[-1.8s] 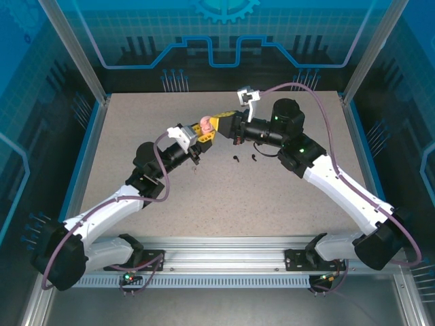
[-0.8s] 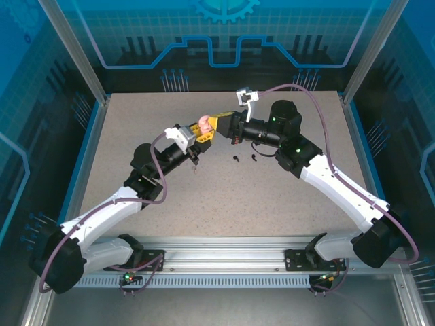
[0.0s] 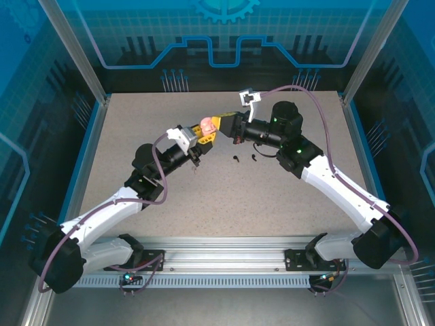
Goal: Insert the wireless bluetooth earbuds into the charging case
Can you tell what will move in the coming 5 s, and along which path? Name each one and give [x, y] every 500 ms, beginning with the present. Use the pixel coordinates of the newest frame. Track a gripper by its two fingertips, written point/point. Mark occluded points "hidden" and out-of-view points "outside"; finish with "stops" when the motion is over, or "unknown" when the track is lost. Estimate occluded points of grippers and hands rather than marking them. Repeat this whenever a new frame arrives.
pink charging case: [207, 126] [207, 126] [207, 126] [207, 126] [208, 127] [208, 126] [207, 125] [198, 118] [181, 110] [172, 104] [169, 103]
pink earbud: [211, 123] [211, 123] [211, 124] [209, 124] [211, 126] [211, 126] [210, 125] [201, 117] [185, 108] [175, 103] [172, 102]
robot's left gripper: [211, 128]/[215, 132] [211, 128]/[214, 133] [211, 128]/[215, 133] [211, 128]/[215, 133] [211, 130]/[215, 134] [211, 128]/[215, 132] [210, 126]/[214, 131] [200, 119]/[205, 123] [183, 110]/[189, 113] [173, 105]/[178, 107] [171, 104]/[177, 106]
robot's right gripper: [215, 119]/[216, 119] [215, 119]/[216, 119] [215, 120]/[215, 120] [214, 122]/[214, 122] [215, 123]/[216, 122] [214, 125]/[221, 121] [222, 119]/[234, 114] [230, 136]/[245, 137] [199, 160]/[212, 159] [192, 169]/[202, 167] [192, 169]/[200, 167]

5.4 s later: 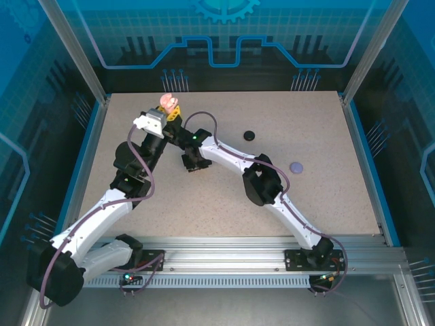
pink charging case: [169, 103] [168, 103] [168, 103] [168, 103] [168, 103] [169, 103] [169, 104] [170, 104] [175, 107] [196, 118] [206, 123]
pink earbud: [172, 102] [171, 102] [171, 102] [171, 102] [172, 102] [172, 102] [172, 102] [173, 103] [178, 106] [199, 118] [209, 124]
robot's left gripper: [171, 104]/[177, 106] [171, 104]/[176, 106] [171, 104]/[176, 106] [171, 104]/[176, 106] [171, 104]/[177, 106] [171, 104]/[177, 106] [172, 105]/[177, 107] [172, 105]/[178, 107] [178, 108]/[183, 110] [198, 119]/[202, 123] [212, 125]/[215, 128]
robot's right gripper: [193, 169]/[200, 167] [192, 170]/[199, 168] [194, 172]/[200, 170] [194, 172]/[202, 170] [192, 172]/[199, 170] [193, 170]/[199, 169] [193, 169]/[198, 168] [201, 168]/[204, 168] [222, 143]/[225, 143] [235, 102]/[238, 102] [212, 106]/[215, 104]

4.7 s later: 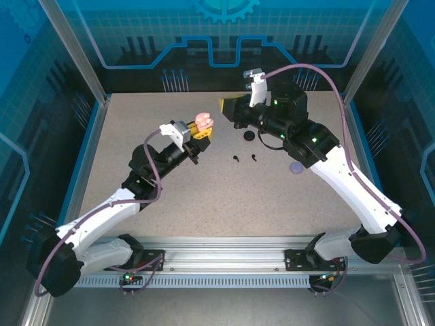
robot's right gripper: [223, 101]/[226, 100] [209, 112]/[211, 110] [206, 117]/[209, 115] [207, 119]/[208, 117] [208, 121]/[210, 119] [206, 124]/[208, 122] [206, 122]/[208, 121] [207, 122]/[208, 121] [208, 122]/[209, 121] [206, 125]/[209, 121] [202, 126]/[212, 116]

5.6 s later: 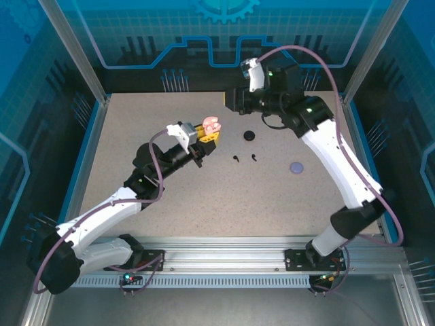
pink charging case: [211, 126] [220, 131] [221, 132] [222, 132] [222, 133] [222, 133] [220, 135] [218, 137] [215, 141] [209, 149] [203, 156]
pink earbud: [215, 127] [224, 133] [225, 134] [225, 134] [225, 135] [226, 136] hidden hidden hidden hidden hidden
pink earbud: [213, 122] [223, 128] [225, 129] [225, 129] [225, 130] [225, 131] hidden hidden hidden hidden hidden
robot's left gripper: [214, 128]/[218, 132] [224, 135]/[227, 139] [224, 135]/[227, 139] [224, 135]/[227, 139] [224, 136]/[227, 140] [224, 136]/[228, 140] [225, 138]/[228, 142] [226, 140]/[229, 143] [211, 146]/[214, 147] [199, 160]/[202, 159] [187, 163]/[197, 155]
robot's right gripper: [224, 97]/[229, 96] [217, 118]/[219, 118] [228, 123]/[229, 123] [227, 120]/[228, 120] [232, 132]/[234, 132] [229, 115]/[231, 115] [218, 119]/[219, 119] [224, 128]/[226, 128] [248, 139]/[258, 140] [248, 154]/[263, 156] [246, 143]/[264, 146]

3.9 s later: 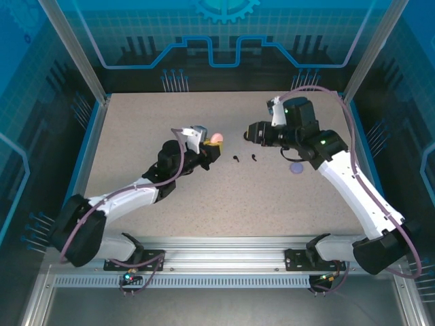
pink charging case: [216, 139] [210, 147] [204, 155] [200, 161] [198, 163] [198, 163] [198, 163] [198, 163] [198, 163] hidden hidden
black charging case: [249, 136] [249, 136] [249, 136] [249, 136] [249, 136] [249, 136] [247, 143] [244, 151] [245, 177] [245, 185] [242, 174]
robot's left gripper: [217, 142]/[221, 144] [199, 159]/[202, 158] [191, 163]/[199, 157] [171, 161]/[187, 150] [166, 142]/[182, 132] [168, 139]/[185, 129] [168, 138]/[185, 128] [169, 134]/[186, 126] [183, 140]/[202, 136] [185, 142]/[205, 138] [186, 142]/[206, 139]
robot's right gripper: [249, 131]/[256, 131] [248, 153]/[263, 156] [247, 146]/[264, 149] [242, 131]/[261, 134] [242, 129]/[259, 131] [242, 133]/[257, 136] [243, 133]/[251, 135] [240, 135]/[249, 136] [242, 188]/[250, 187] [239, 190]/[248, 190] [237, 191]/[248, 190]

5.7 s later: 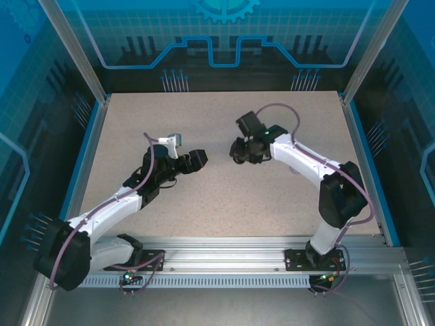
black charging case: [239, 158] [230, 148] [223, 141] [222, 142] [222, 143] [223, 144] [223, 143] [222, 139] [223, 144] stops
robot's left gripper: [189, 156]/[206, 153] [205, 153]/[219, 152] [213, 147]/[222, 146] [218, 144]/[224, 144] [221, 143]/[225, 142] [222, 143]/[225, 142] [221, 143]/[223, 143] [223, 139]/[225, 140] [224, 144]/[225, 145] stops
robot's right gripper: [235, 155]/[244, 158] [226, 136]/[233, 144] [221, 136]/[227, 144] [221, 138]/[226, 147] [220, 138]/[226, 146] [221, 138]/[226, 146] [245, 123]/[255, 137] [242, 141]/[251, 143] [230, 143]/[238, 142] [232, 141]/[237, 141] [238, 141]/[245, 142]

